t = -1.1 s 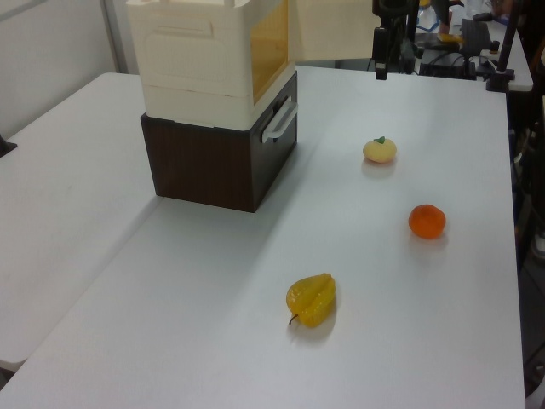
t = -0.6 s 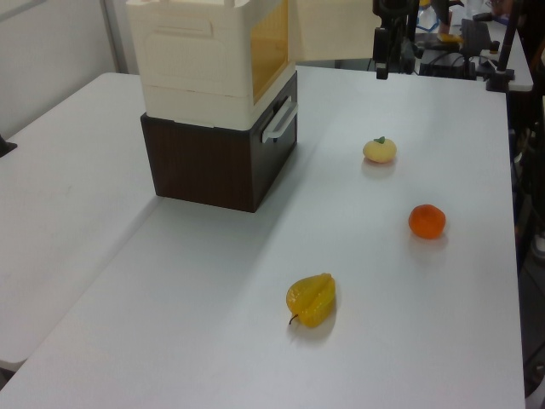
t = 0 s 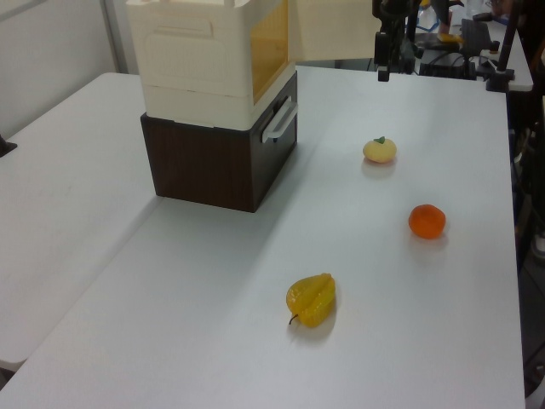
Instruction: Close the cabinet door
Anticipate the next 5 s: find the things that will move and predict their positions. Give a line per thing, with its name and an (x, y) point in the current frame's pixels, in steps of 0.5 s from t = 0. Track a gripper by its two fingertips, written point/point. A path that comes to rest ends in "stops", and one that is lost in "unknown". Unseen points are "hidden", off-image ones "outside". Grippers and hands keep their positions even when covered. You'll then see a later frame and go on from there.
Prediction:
cream cabinet door: (347, 24) (347, 24) (347, 24) (347, 24) (347, 24) (347, 24) (345, 28) (326, 43) (271, 53) stops
gripper: (394, 64)/(384, 81) (389, 77)/(388, 79) (387, 71)/(387, 71) (371, 11)/(371, 12) outside outside outside (334, 19)/(334, 19) (284, 35)/(283, 36) (283, 37)/(283, 37) (320, 79)/(320, 79)

